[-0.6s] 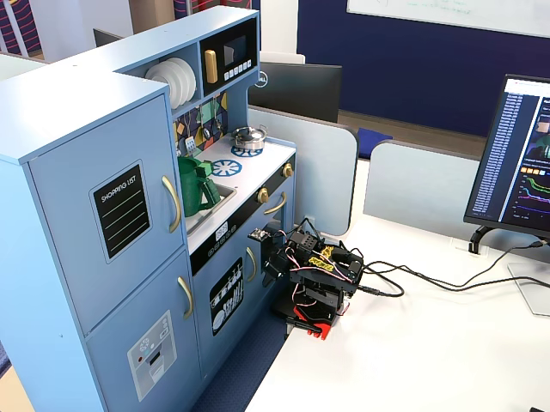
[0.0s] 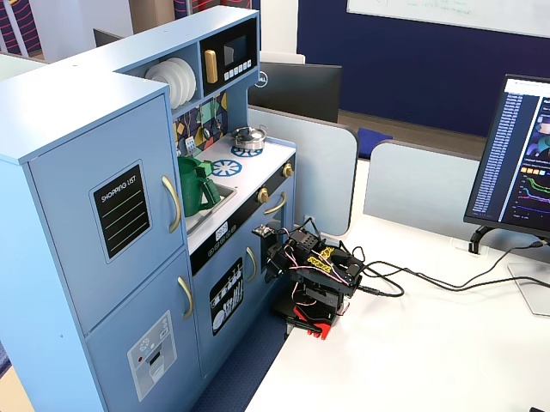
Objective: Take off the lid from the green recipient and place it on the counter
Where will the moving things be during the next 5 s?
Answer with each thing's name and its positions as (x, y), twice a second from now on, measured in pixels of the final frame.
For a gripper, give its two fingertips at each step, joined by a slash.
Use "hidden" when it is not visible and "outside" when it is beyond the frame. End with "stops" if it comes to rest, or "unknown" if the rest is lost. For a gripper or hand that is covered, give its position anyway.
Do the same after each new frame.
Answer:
green lid: (188, 164) (188, 164) (188, 164) (188, 164) (188, 164) (188, 164) (188, 164) (203, 157) (220, 148) (231, 150) (231, 166)
black robot gripper: (266, 282)/(270, 280) (244, 241)/(253, 233) (222, 199)/(237, 186) (207, 182)/(221, 166) (196, 182)/(211, 165) (193, 179)/(208, 167) (195, 175)/(207, 169) (210, 167)/(221, 162) (228, 158)/(239, 154) (238, 158)/(249, 154) (239, 172)/(249, 169)

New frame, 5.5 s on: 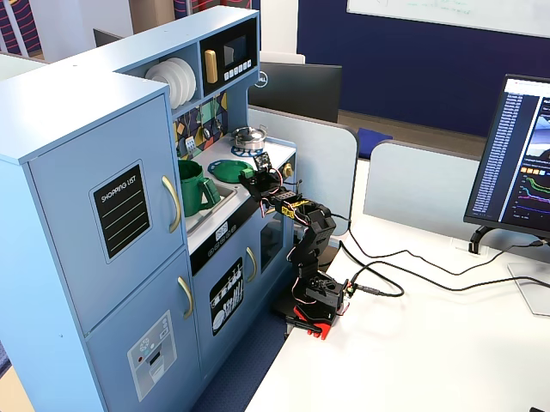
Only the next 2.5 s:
black robot gripper: (239, 178)/(250, 173) (243, 189)/(258, 184) (269, 219)/(274, 215) (268, 241)/(272, 238) (266, 263)/(270, 261) (265, 286)/(268, 283)

